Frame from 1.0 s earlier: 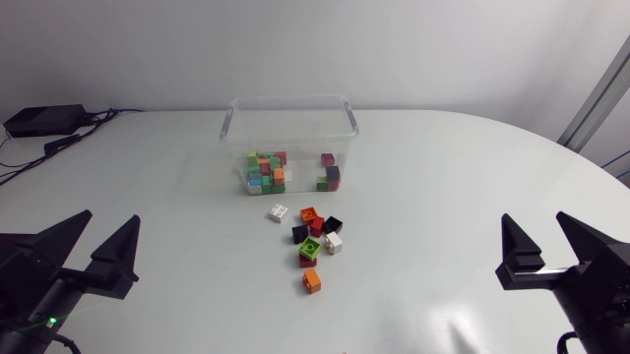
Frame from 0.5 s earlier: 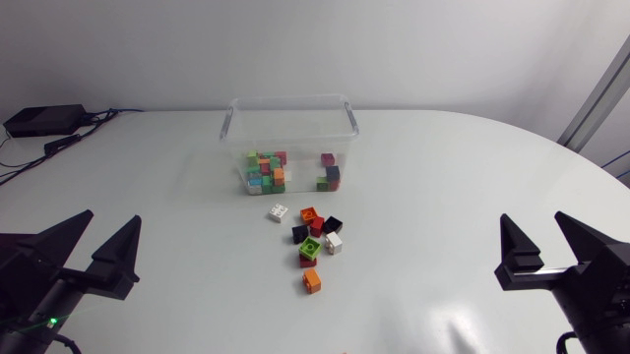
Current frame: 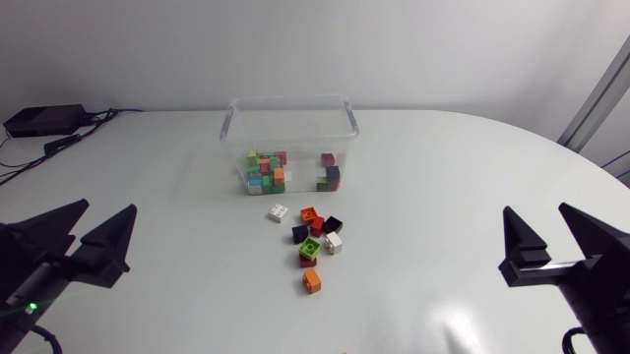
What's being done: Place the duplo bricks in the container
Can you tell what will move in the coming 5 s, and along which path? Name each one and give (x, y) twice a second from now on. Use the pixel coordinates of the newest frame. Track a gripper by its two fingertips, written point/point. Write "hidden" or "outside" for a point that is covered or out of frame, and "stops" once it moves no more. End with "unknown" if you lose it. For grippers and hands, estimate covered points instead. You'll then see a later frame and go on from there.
light blue duplo brick: hidden hidden hidden hidden hidden hidden hidden (215, 276) (212, 206) (213, 143) (231, 116)
robot's left gripper: (93, 206)/(143, 213) (147, 226)/(192, 236) (164, 280)/(207, 294) (180, 326)/(221, 352) outside outside (205, 351)/outside (214, 272)/(228, 277) (211, 199)/(225, 202) (206, 141)/(220, 142) (223, 110)/(237, 111)
robot's right gripper: (495, 214)/(552, 210) (472, 192)/(528, 187) (423, 228)/(472, 214) (411, 249)/(455, 233) (399, 246)/(442, 230) (397, 243)/(440, 228) (395, 242)/(437, 226) (362, 309)/(397, 280) outside/(369, 325) outside/(361, 352) outside

